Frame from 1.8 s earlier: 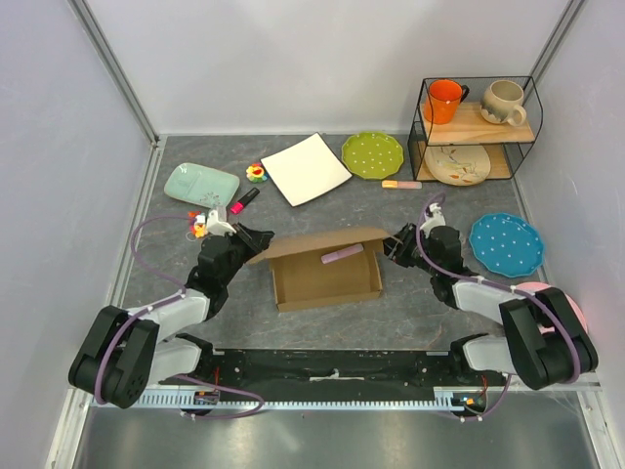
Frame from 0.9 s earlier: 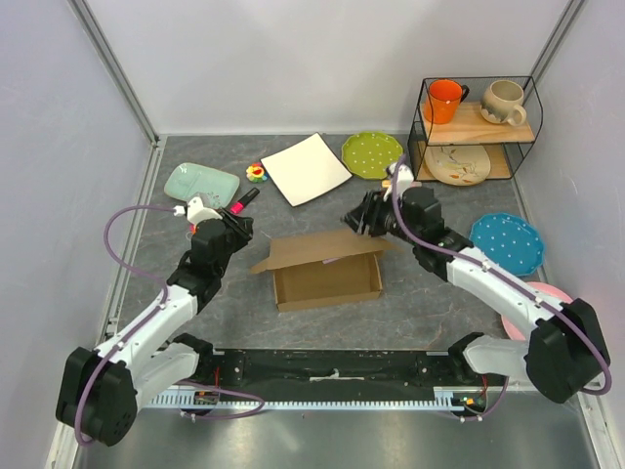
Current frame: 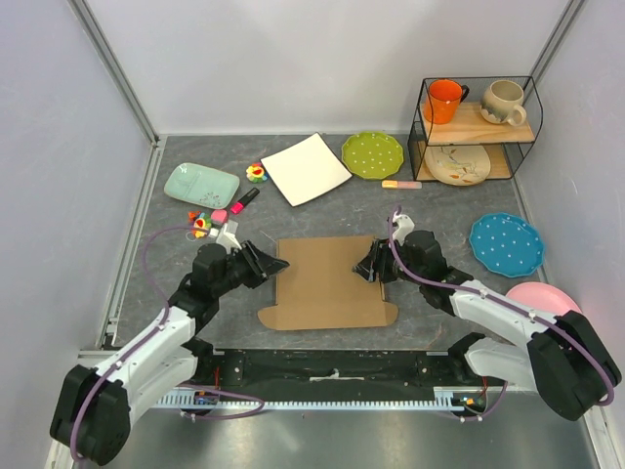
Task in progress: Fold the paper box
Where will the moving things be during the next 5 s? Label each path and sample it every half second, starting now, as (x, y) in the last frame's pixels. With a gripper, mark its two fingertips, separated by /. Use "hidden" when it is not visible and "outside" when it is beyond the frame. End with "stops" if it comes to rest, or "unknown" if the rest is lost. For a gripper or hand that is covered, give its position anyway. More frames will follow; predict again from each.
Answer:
brown cardboard box: (327, 284) (330, 283) (333, 282) (333, 281) (335, 277) (336, 273) (336, 280) (336, 284) (334, 276) stops
robot's left gripper: (283, 266)/(287, 263) (297, 281)/(299, 280) (296, 280)/(298, 279) (273, 252)/(284, 246) (280, 273)/(289, 271) (290, 266)/(291, 266) (285, 272)/(296, 270) (289, 283)/(292, 282) (286, 271)/(289, 270) (278, 255)/(289, 253) (260, 263)/(260, 263)
robot's right gripper: (354, 268)/(367, 265) (359, 261)/(373, 258) (364, 276)/(378, 275) (377, 248)/(401, 249) (369, 267)/(387, 267) (380, 262)/(381, 263) (367, 273)/(389, 273) (377, 277)/(383, 278) (367, 263)/(382, 265) (369, 252)/(395, 255) (403, 269)/(403, 269)

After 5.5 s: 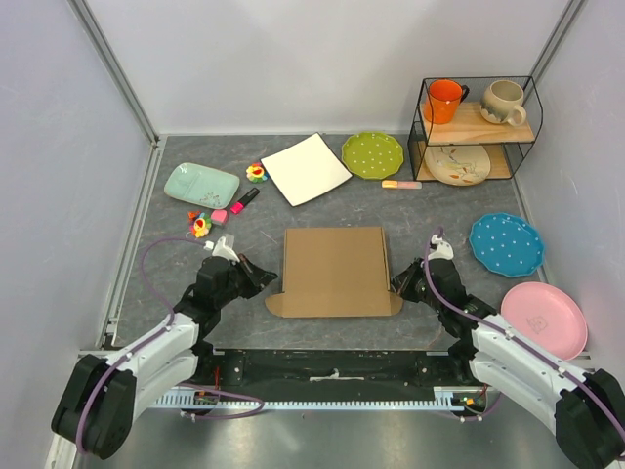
brown cardboard box: (334, 274) (334, 274) (335, 274) (335, 273) (335, 268) (337, 261) (340, 252) (341, 249) (341, 251) (342, 259) (342, 262)
robot's left gripper: (275, 274)/(275, 274) (278, 276)/(278, 276) (280, 282)/(280, 282) (281, 283)/(281, 283) (280, 277)/(280, 277) (279, 264)/(279, 264) (281, 238)/(281, 238) (283, 252)/(283, 252) (283, 251)/(283, 251) (283, 262)/(283, 262) (285, 256)/(285, 256)
robot's right gripper: (391, 279)/(391, 279) (390, 286)/(390, 286) (389, 286)/(389, 286) (389, 285)/(389, 285) (388, 282)/(388, 282) (393, 267)/(393, 267) (394, 256)/(394, 256) (395, 250)/(395, 250) (397, 246)/(397, 246) (400, 245)/(400, 245) (399, 260)/(399, 260)

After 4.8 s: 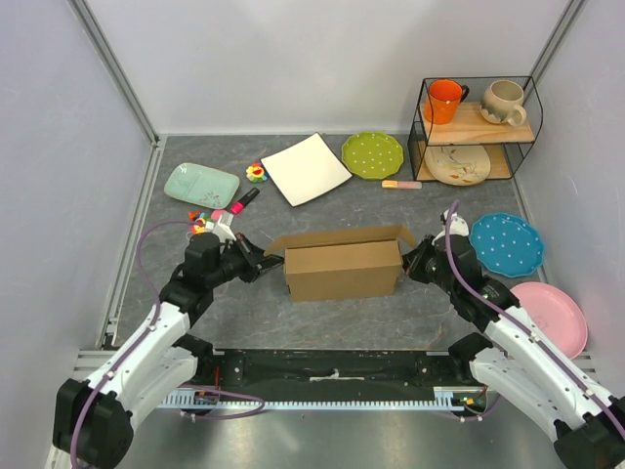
robot's left gripper: (284, 260)/(284, 260) (280, 258)/(280, 258) (270, 262)/(270, 262) (253, 256)/(253, 256) (250, 256)/(250, 256) (249, 255)/(249, 255) (242, 248)/(245, 247) (253, 234)/(260, 235) (258, 234)/(270, 240) (265, 238)/(272, 242) (271, 243)/(271, 243)
robot's right gripper: (398, 259)/(398, 259) (402, 262)/(411, 264) (410, 253)/(425, 254) (405, 241)/(427, 239) (406, 243)/(421, 241) (406, 245)/(411, 244) (402, 247)/(404, 246) (402, 247)/(403, 247) (402, 247)/(403, 247) (399, 247)/(400, 247) (396, 247)/(397, 247)

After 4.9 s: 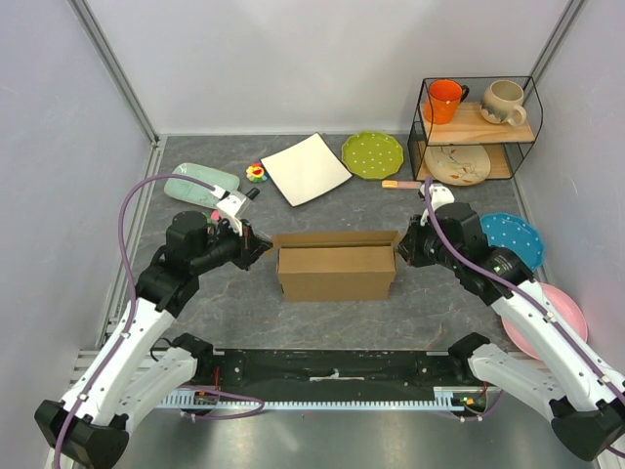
robot's left gripper: (271, 243)/(271, 243) (274, 245)/(274, 245) (277, 245)/(277, 245) (276, 244)/(276, 244) (278, 243)/(278, 243) (280, 241)/(280, 241) (283, 238)/(283, 238) (274, 249)/(274, 249) stops
robot's right gripper: (397, 247)/(398, 247) (396, 247)/(396, 247) (395, 247)/(395, 247) (394, 247)/(394, 247) (395, 249)/(395, 249) (396, 248)/(396, 248) (396, 248)/(396, 248) (392, 251)/(392, 251) (387, 256)/(396, 256) (386, 251)/(403, 249) (394, 243)/(399, 243)

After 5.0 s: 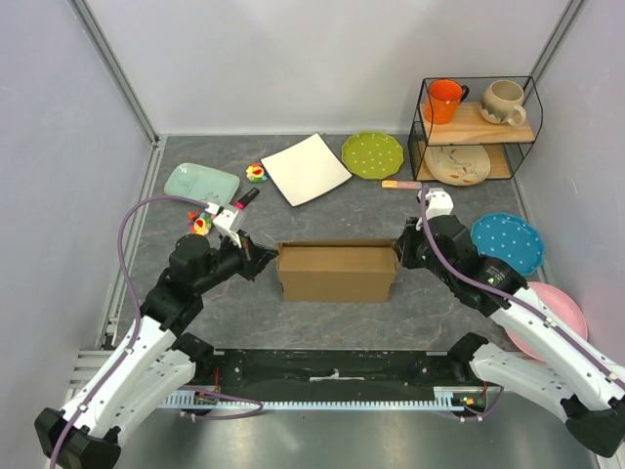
robot's left gripper: (277, 251)/(277, 251) (278, 252)/(278, 252) (276, 256)/(279, 257) (271, 244)/(277, 246) (276, 240)/(280, 242) stops
robot's right gripper: (395, 243)/(398, 243) (397, 247)/(397, 247) (396, 247)/(396, 247) (396, 246)/(396, 246) (396, 246)/(396, 246) (391, 258)/(404, 259) (395, 247)/(409, 245) (400, 244)/(400, 244) (396, 246)/(396, 246) (393, 246)/(393, 246) (391, 246)/(391, 246)

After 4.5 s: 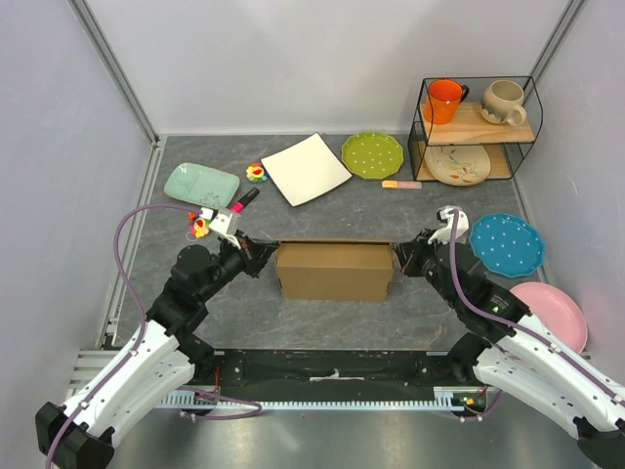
brown cardboard box: (334, 270) (336, 271) (338, 273) (341, 276) (343, 281) (342, 285) (337, 289) (332, 293) stops
robot's left gripper: (279, 244)/(279, 244) (281, 241)/(281, 241) (281, 247)/(281, 247) (288, 250)/(288, 250) (290, 251)/(290, 251) (290, 252)/(290, 252) (289, 256)/(290, 257) (273, 254)/(276, 255) (270, 253)/(277, 256) (259, 252)/(271, 257) (272, 220)/(283, 223)
robot's right gripper: (393, 246)/(393, 246) (391, 246)/(391, 246) (381, 256)/(395, 256) (388, 266)/(405, 263) (397, 261)/(423, 258) (382, 248)/(398, 244) (372, 265)/(382, 262) (371, 272)/(382, 268) (366, 272)/(388, 265) (376, 246)/(403, 240) (364, 255)/(389, 248)

